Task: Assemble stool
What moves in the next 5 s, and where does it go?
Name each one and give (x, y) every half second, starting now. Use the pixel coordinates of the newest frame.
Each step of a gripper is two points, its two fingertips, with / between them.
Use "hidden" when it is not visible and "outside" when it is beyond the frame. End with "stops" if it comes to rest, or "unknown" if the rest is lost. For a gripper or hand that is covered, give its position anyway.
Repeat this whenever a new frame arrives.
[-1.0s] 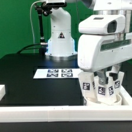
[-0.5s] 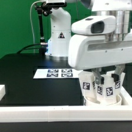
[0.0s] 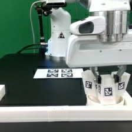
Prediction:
white stool leg: (107, 90) (107, 90) (108, 90) (110, 91) (113, 91) (115, 92) stops
white stool leg: (119, 84) (119, 84) (119, 84) (118, 84) (115, 83) (114, 83) (112, 82) stops
gripper: (101, 83)/(114, 82) (101, 82)/(115, 83) (102, 82)/(114, 84) (104, 82)/(113, 85) (108, 81)/(114, 85) (114, 82)/(114, 85) (116, 82)/(113, 85) (113, 72)/(112, 79) (106, 71)/(121, 76) (103, 72)/(125, 75) (102, 74)/(130, 74)

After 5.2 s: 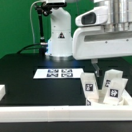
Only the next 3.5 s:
white stool leg: (115, 92) (115, 92) (115, 92) (115, 92) (113, 92) (111, 93) (106, 93) (101, 92)
white stool leg: (90, 86) (90, 86) (90, 86) (90, 86) (89, 85) (90, 84) (92, 83) (93, 82)
white stool leg: (112, 82) (112, 82) (112, 82) (112, 82) (112, 82) (115, 82) (118, 84) (120, 86)
gripper: (103, 75)/(130, 73) (105, 77)/(128, 73) (107, 81)/(122, 75) (104, 86)/(119, 80) (106, 85)/(116, 82) (103, 84)/(116, 83) (99, 84)/(114, 84) (95, 82)/(110, 85)

